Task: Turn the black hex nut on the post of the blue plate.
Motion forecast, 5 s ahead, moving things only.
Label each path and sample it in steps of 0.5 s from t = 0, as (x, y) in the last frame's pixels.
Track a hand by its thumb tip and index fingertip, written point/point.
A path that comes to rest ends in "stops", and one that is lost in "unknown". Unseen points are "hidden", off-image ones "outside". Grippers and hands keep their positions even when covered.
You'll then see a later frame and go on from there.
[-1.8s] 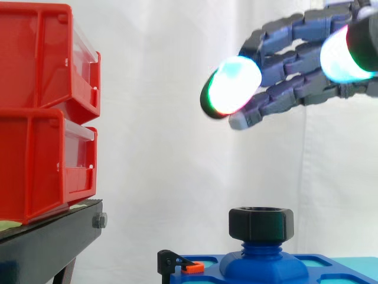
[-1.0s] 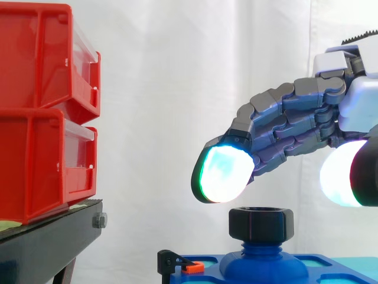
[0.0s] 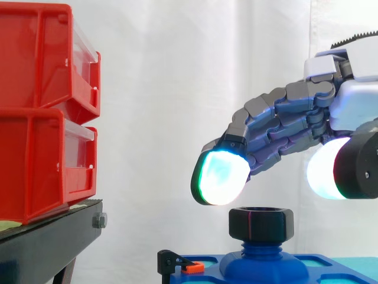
robot hand with glowing fingertips: (315, 175)/(216, 196) (305, 183)/(212, 203) (296, 200)/(206, 217) (287, 222)/(198, 236) (281, 218)/(193, 233) (283, 199)/(198, 216) (288, 203)/(204, 220) (293, 207)/(209, 224) (295, 208)/(213, 225) (293, 204)/(216, 222) (299, 193)/(222, 214)

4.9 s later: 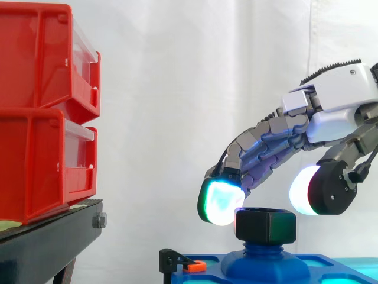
robot hand with glowing fingertips: (297, 196)/(220, 217) (309, 183)/(230, 205) (323, 172)/(244, 197) (337, 162)/(260, 190) (341, 150)/(263, 185) (321, 120)/(238, 164) (310, 139)/(215, 163) (309, 193)/(200, 179) (308, 226)/(199, 212) (305, 241)/(199, 231) (303, 230)/(202, 229)

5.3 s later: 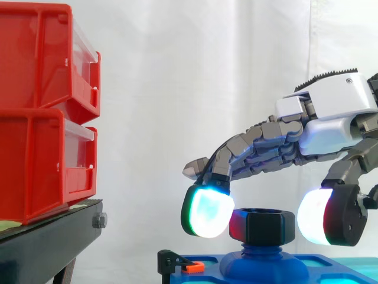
robot hand with glowing fingertips: (306, 224)/(207, 229) (305, 213)/(210, 225) (309, 205)/(214, 218) (320, 206)/(220, 218) (332, 197)/(232, 213) (346, 190)/(244, 208) (356, 189)/(252, 209) (371, 177)/(275, 202) (377, 179)/(281, 205) (370, 117)/(270, 150) (334, 143)/(226, 153)

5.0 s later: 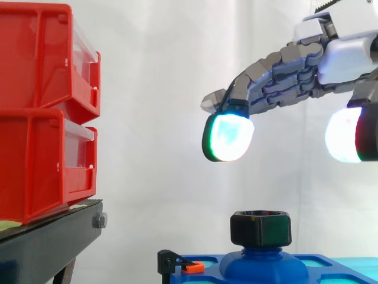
robot hand with glowing fingertips: (334, 143)/(226, 153) (316, 184)/(208, 177) (304, 212)/(198, 196) (301, 221)/(199, 208) (304, 218)/(207, 218) (315, 223)/(212, 223) (324, 221)/(218, 225) (331, 217)/(225, 225) (338, 211)/(232, 223) (347, 204)/(240, 216) (359, 209)/(251, 220)

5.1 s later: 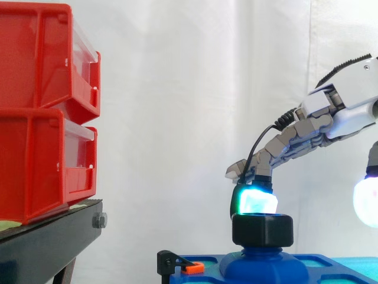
robot hand with glowing fingertips: (361, 210)/(254, 221) (377, 206)/(295, 220) (376, 171)/(293, 191) (362, 130)/(258, 152) (335, 154)/(231, 165) (320, 177)/(218, 180) (324, 191)/(225, 194) (321, 189)/(222, 192) (319, 184)/(218, 190) (317, 181)/(216, 188) (315, 179)/(214, 187)

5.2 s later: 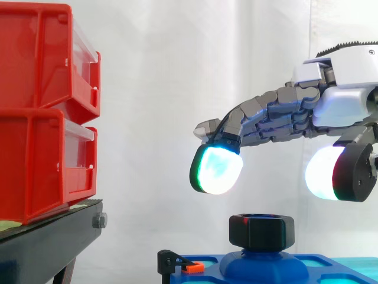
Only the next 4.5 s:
robot hand with glowing fingertips: (314, 179)/(214, 186) (303, 171)/(210, 180) (294, 166)/(206, 177) (291, 175)/(201, 185) (288, 185)/(195, 194) (297, 207)/(199, 203) (305, 241)/(202, 224) (301, 251)/(200, 235) (297, 244)/(197, 233) (307, 244)/(203, 236)

